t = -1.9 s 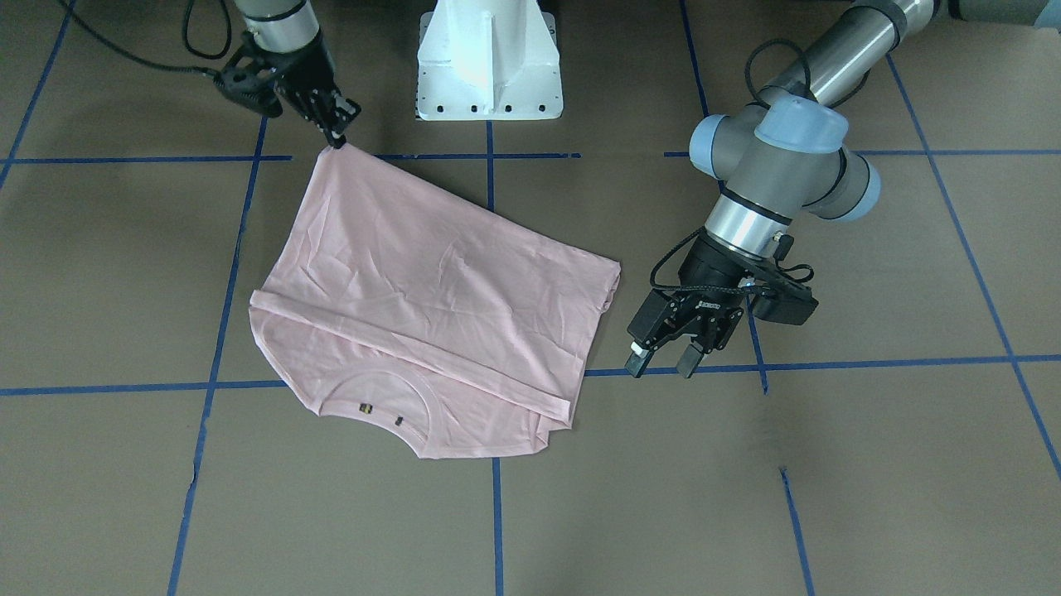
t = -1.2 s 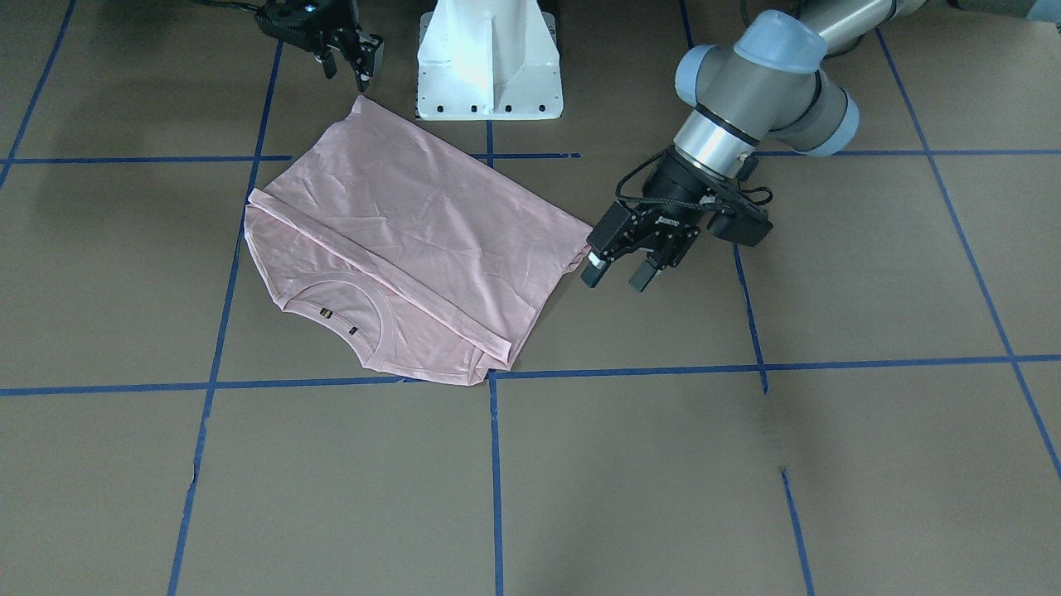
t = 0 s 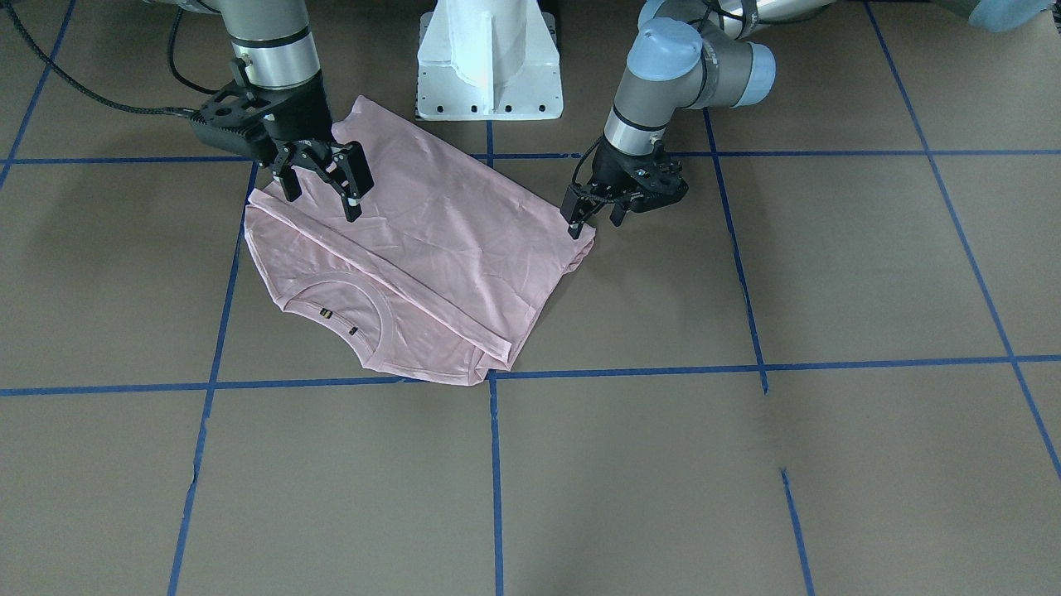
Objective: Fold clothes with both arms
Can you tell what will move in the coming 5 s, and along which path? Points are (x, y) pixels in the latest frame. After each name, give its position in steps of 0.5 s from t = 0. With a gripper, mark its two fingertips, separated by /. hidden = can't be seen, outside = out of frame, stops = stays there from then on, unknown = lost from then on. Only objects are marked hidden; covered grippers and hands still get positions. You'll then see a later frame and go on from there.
pink t-shirt: (409, 252) (409, 252) (410, 252) (413, 254) (420, 260) (452, 297) (484, 335) (496, 349) stops
robot's left gripper: (613, 225)/(573, 237) (599, 224)/(571, 231) (596, 226)/(572, 232) (590, 229)/(575, 233) (596, 249)/(595, 249) (621, 355)/(620, 355) (621, 467)/(619, 468) (643, 428)/(605, 439) (663, 363)/(627, 367) stops
robot's right gripper: (353, 219)/(298, 200) (354, 222)/(299, 204) (358, 223)/(303, 205) (366, 224)/(311, 208) (372, 222)/(316, 206) (392, 234)/(340, 220) (412, 237)/(365, 226) (413, 236)/(366, 225) (434, 217)/(386, 206) (443, 205)/(405, 191) (442, 215)/(413, 200)

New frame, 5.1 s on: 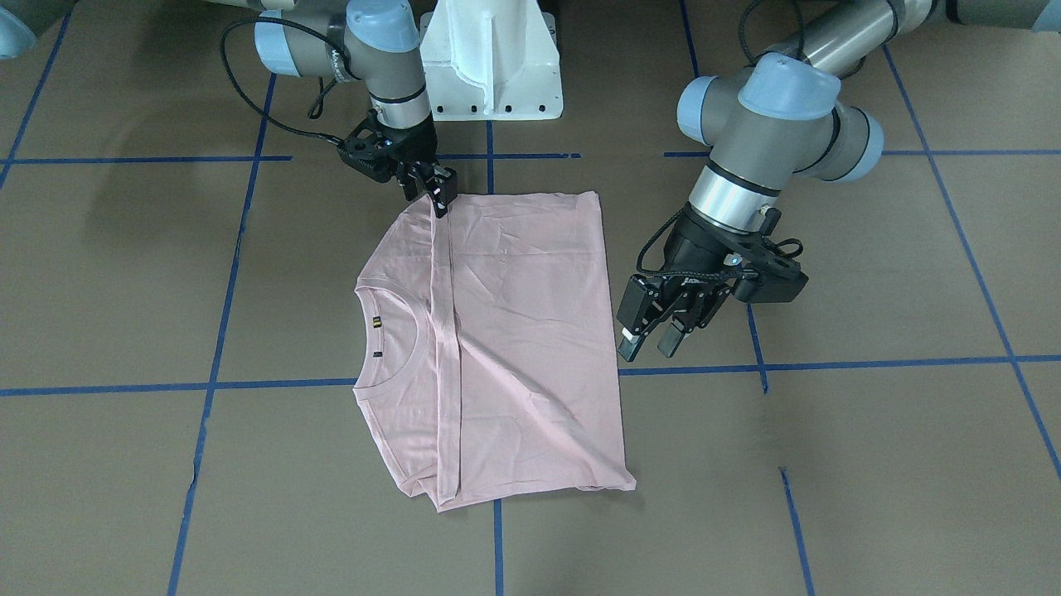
pink t-shirt: (496, 349) (496, 349) (496, 349) (496, 349) (496, 349) (496, 349) (496, 349) (496, 349) (496, 349) (495, 346) (486, 318)
robot's left gripper: (662, 355)/(626, 358) (662, 353)/(625, 357) (663, 352)/(626, 355) (659, 345)/(623, 350) (595, 226)/(562, 232) (608, 190)/(581, 201) (606, 193)/(581, 204) (605, 197)/(584, 207) (603, 199)/(586, 207) (582, 200)/(582, 200) (572, 181)/(571, 182)
robot's right gripper: (441, 215)/(414, 199) (441, 212)/(418, 199) (439, 208)/(426, 201) (434, 205)/(433, 205) (436, 201)/(434, 200) (435, 200)/(434, 200) (434, 202)/(433, 202) (434, 202)/(433, 202) (434, 202)/(434, 202) (435, 201)/(435, 201) (432, 183)/(431, 183)

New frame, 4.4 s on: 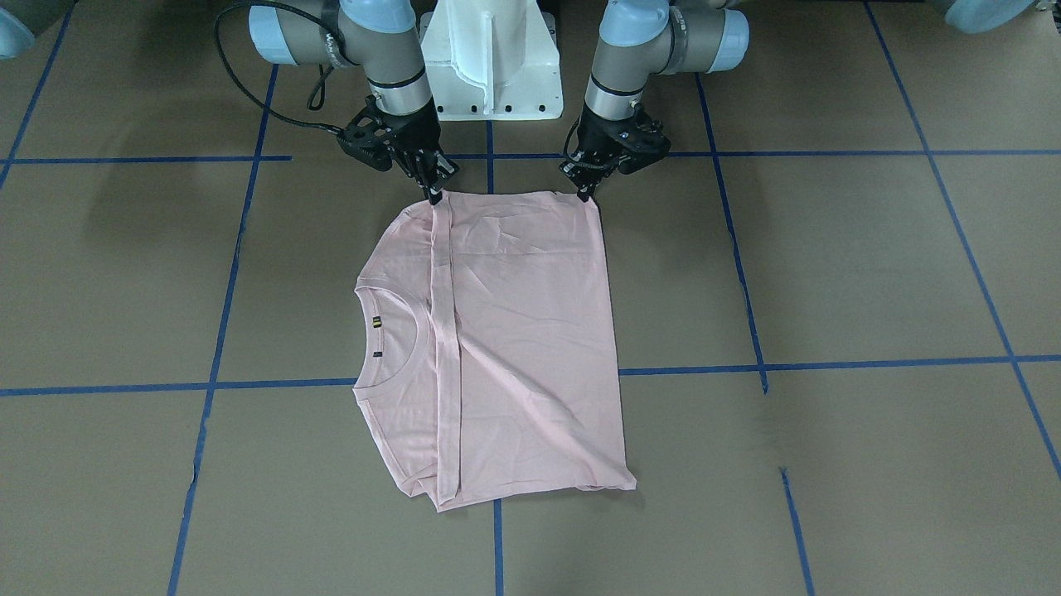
pink t-shirt: (496, 349) (487, 322) (478, 295) (475, 296) (478, 324) (479, 345) stops
robot's left gripper: (584, 201)/(584, 201) (574, 188)/(573, 188) (575, 141)/(574, 141) (593, 210)/(592, 210) (595, 289)/(594, 289) (602, 325)/(600, 325) (608, 367)/(605, 368) (656, 434)/(621, 444) (725, 418)/(664, 425) (980, 393)/(907, 379) outside
robot's right gripper: (435, 202)/(435, 201) (434, 190)/(433, 190) (409, 135)/(408, 134) (407, 213)/(406, 212) (415, 297)/(414, 296) (424, 341)/(423, 340) (425, 381)/(424, 381) (404, 477)/(371, 459) (318, 503)/(260, 477) outside outside

